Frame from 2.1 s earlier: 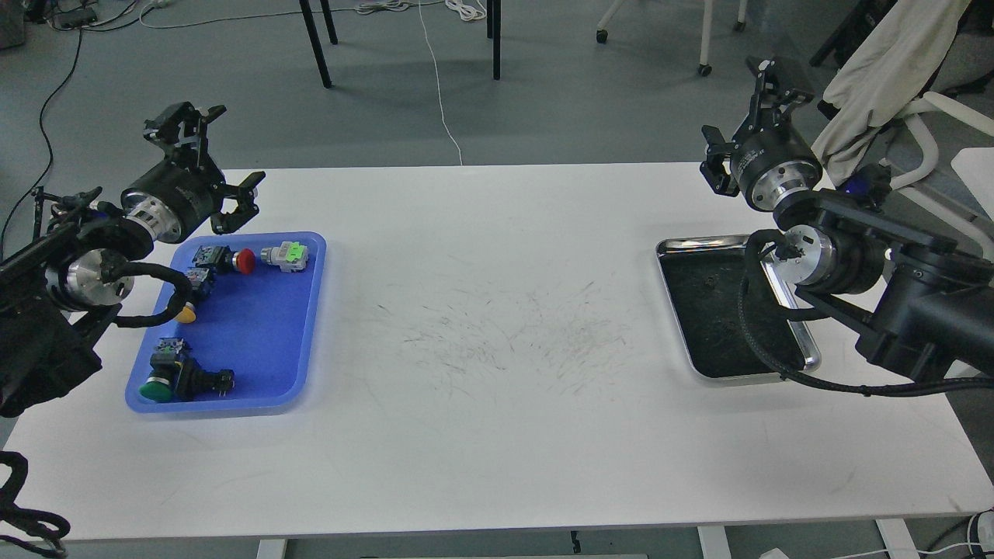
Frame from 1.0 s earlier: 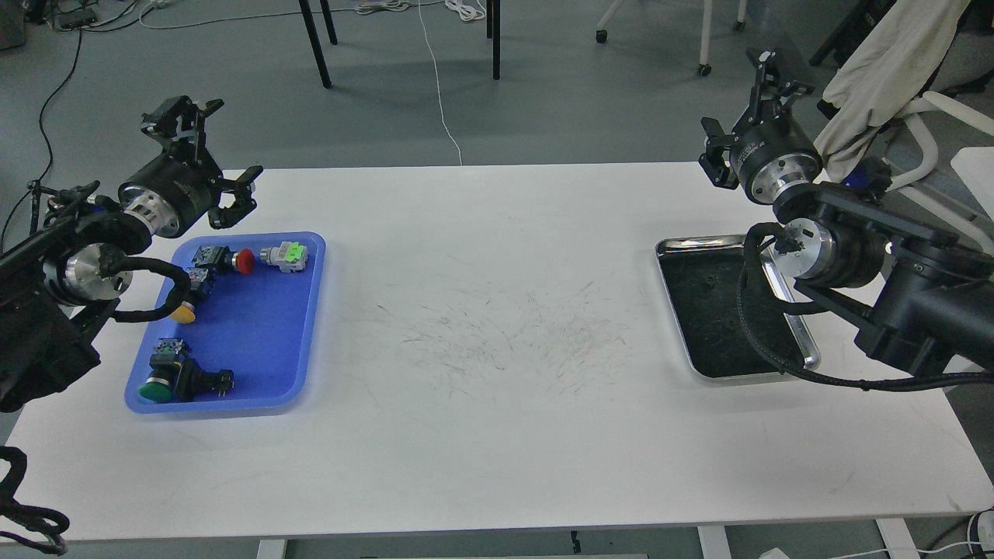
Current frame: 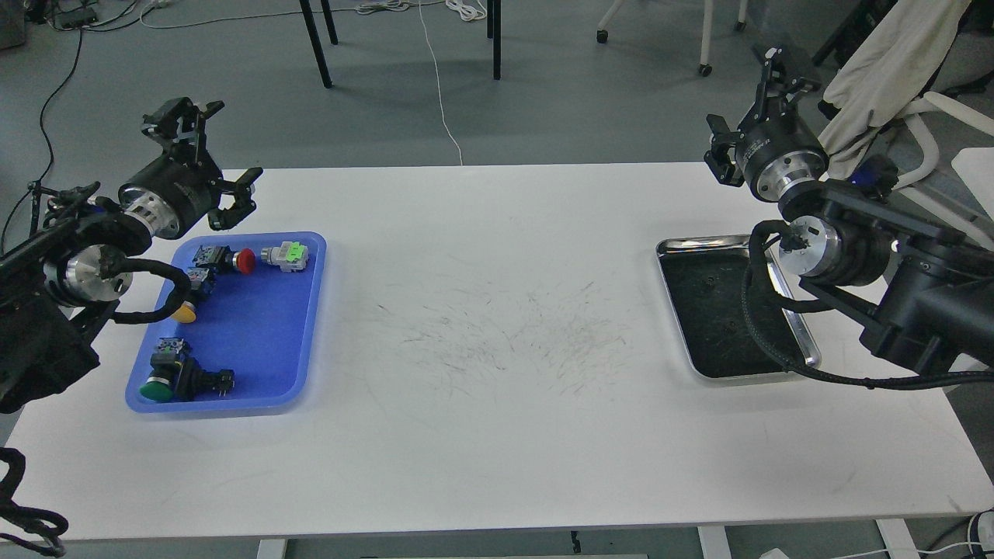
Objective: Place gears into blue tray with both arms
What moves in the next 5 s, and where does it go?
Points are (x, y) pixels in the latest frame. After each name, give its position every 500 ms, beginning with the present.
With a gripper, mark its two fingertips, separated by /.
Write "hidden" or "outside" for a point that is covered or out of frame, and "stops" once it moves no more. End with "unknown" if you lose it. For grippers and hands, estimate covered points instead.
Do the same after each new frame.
robot's left gripper: (221, 108)/(258, 167) (220, 108)/(257, 167) (219, 108)/(256, 168) (220, 109)/(257, 169) (217, 109)/(255, 168) (217, 108)/(255, 167) (203, 103)/(242, 163) (197, 99)/(238, 159) stops
robot's right gripper: (761, 49)/(718, 113) (766, 50)/(722, 113) (789, 45)/(743, 109) (790, 50)/(745, 114) (815, 43)/(772, 109) (820, 44)/(820, 110) (799, 73)/(834, 119) (719, 160)/(777, 157) (708, 254)/(759, 235) (701, 275)/(750, 258) (704, 284)/(750, 269)

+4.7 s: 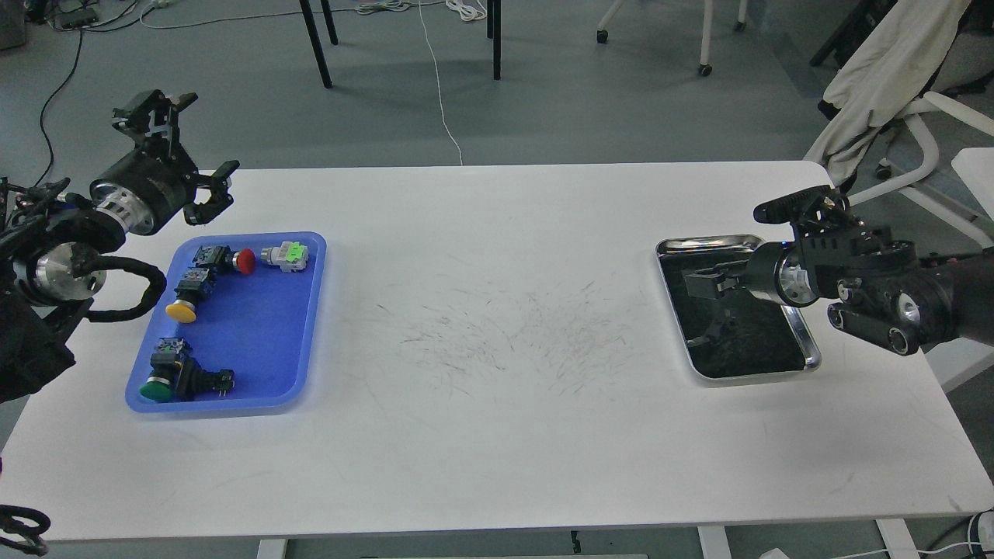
small black gear: (693, 315) (693, 315) (693, 315) (693, 315) (693, 314) (693, 312) (684, 248) (559, 145) (457, 133) (407, 196) (417, 305)
robot's left gripper: (193, 100)/(234, 160) (191, 100)/(232, 161) (190, 103)/(231, 163) (191, 104)/(232, 164) (191, 104)/(232, 164) (191, 104)/(232, 164) (188, 103)/(229, 163) (158, 94)/(202, 156) (138, 89)/(184, 152) (114, 80)/(162, 145) (102, 75)/(151, 141)
robot's right gripper: (691, 281)/(739, 265) (703, 290)/(749, 276) (702, 289)/(739, 276) (702, 293)/(727, 284) (706, 290)/(727, 283) (710, 288)/(712, 288) (698, 259)/(699, 259) (582, 133)/(582, 133) (451, 133)/(451, 132) (413, 199)/(414, 198) (425, 314)/(425, 313)

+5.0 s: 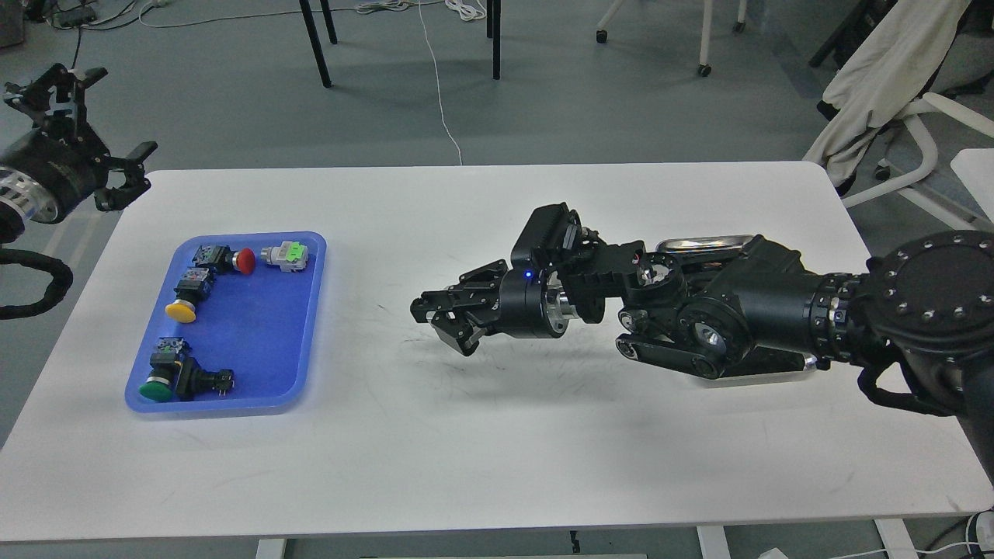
small black gear: (418, 309) (438, 346) (455, 362) (464, 361) (475, 361) stops
robot's left gripper: (102, 75)/(150, 141) (102, 76)/(150, 142) (97, 74)/(146, 141) (68, 62)/(119, 132) (53, 60)/(107, 130) (71, 73)/(119, 143) (153, 33)/(186, 107) (258, 34)/(269, 105) (385, 101)/(356, 139) (500, 214)/(455, 208) (540, 291)/(498, 266)
robot's right gripper: (425, 317)/(426, 316) (443, 348)/(443, 348) (459, 364)/(460, 363) (468, 380)/(481, 354) (454, 362)/(477, 326) (449, 174)/(492, 164) (532, 16)/(563, 53) outside outside outside outside

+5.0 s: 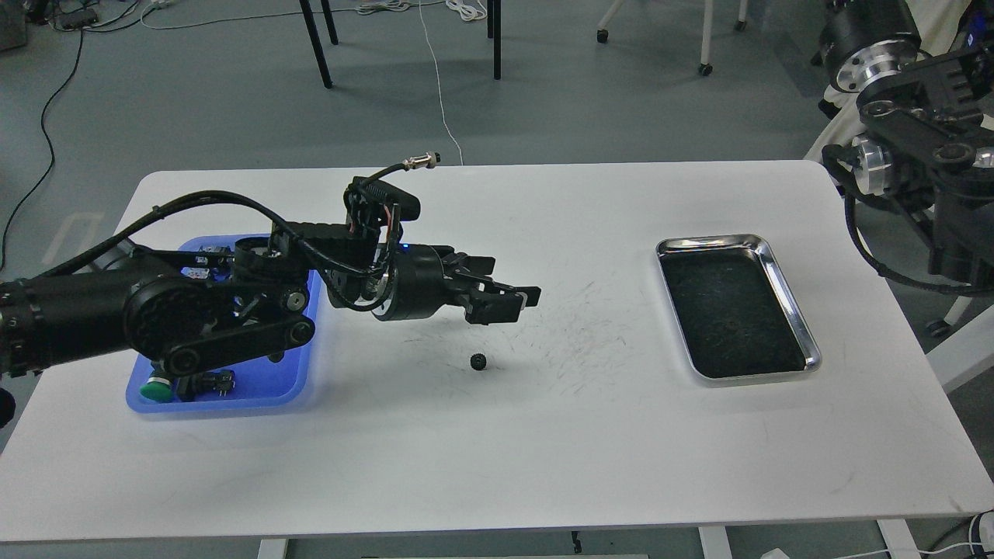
small black gear: (478, 362) hidden hidden hidden (478, 362) (478, 362) (478, 362) (480, 362) (462, 341) (339, 265) (272, 284)
robot's left gripper: (540, 292)/(498, 267) (553, 348)/(519, 317) (551, 362)/(524, 333) (526, 368)/(505, 333) (503, 365)/(488, 335) (492, 376)/(478, 350) (487, 373)/(477, 354) (484, 371)/(480, 364) (466, 346)/(464, 343) (345, 254)/(342, 251) (249, 289)/(246, 286)
robot's right gripper: outside outside outside outside outside outside outside outside outside outside outside/(819, 52)

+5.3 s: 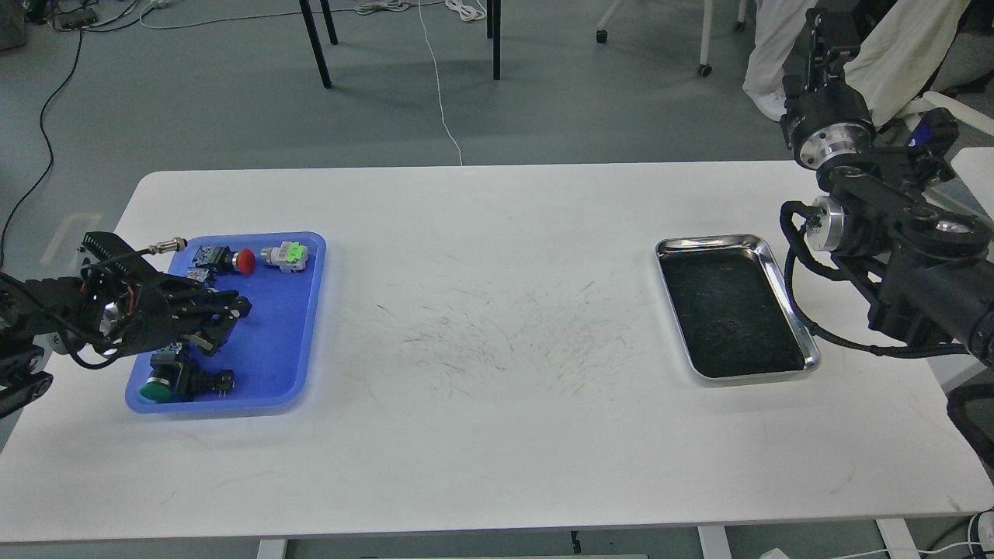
robot's left gripper: (247, 303)/(244, 301) (251, 314)/(247, 310) (253, 310)/(249, 307) (255, 305)/(247, 300) (257, 301)/(235, 289) (214, 204)/(184, 201) (161, 36)/(149, 61) outside/(179, 26) (224, 29)/(251, 95) (255, 48)/(282, 111) (272, 47)/(295, 111)
robot's right gripper: (817, 14)/(794, 75) (804, 37)/(772, 95) (800, 36)/(769, 95) (797, 37)/(767, 95) (792, 38)/(762, 96) (791, 40)/(762, 98) (787, 39)/(758, 97) (787, 32)/(761, 92) (822, 29)/(796, 91) (839, 46)/(821, 107) (795, 118)/(809, 167)

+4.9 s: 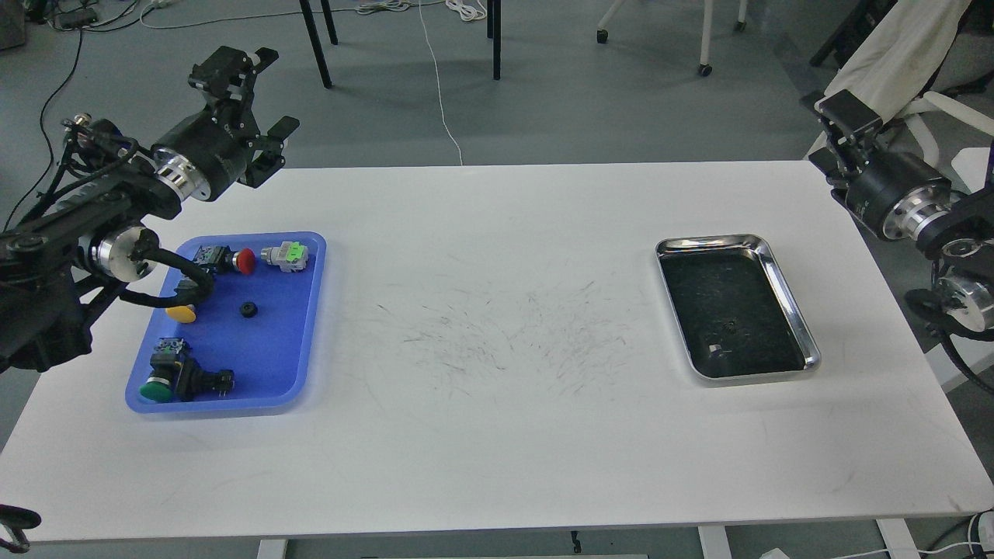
small black gear: (713, 366) (713, 366) (713, 366) (713, 366) (713, 366) (714, 364) (719, 356) (718, 265) (582, 154) (437, 207) (418, 270)
robot's left gripper: (273, 56)/(295, 118) (278, 43)/(299, 107) (283, 46)/(305, 110) (270, 38)/(295, 102) (255, 41)/(281, 105) (251, 45)/(277, 108) (245, 50)/(271, 113) (237, 49)/(263, 112) (207, 41)/(235, 106) (182, 35)/(213, 100) (157, 23)/(191, 90)
robot's right gripper: (812, 98)/(818, 150) (776, 174)/(814, 201) (747, 275)/(792, 252) (735, 316)/(775, 287) (729, 337)/(763, 311) (731, 334)/(752, 318) (736, 330)/(737, 329) (724, 279)/(724, 278) (602, 144)/(602, 144) (426, 214)/(427, 213) (425, 284)/(426, 283)

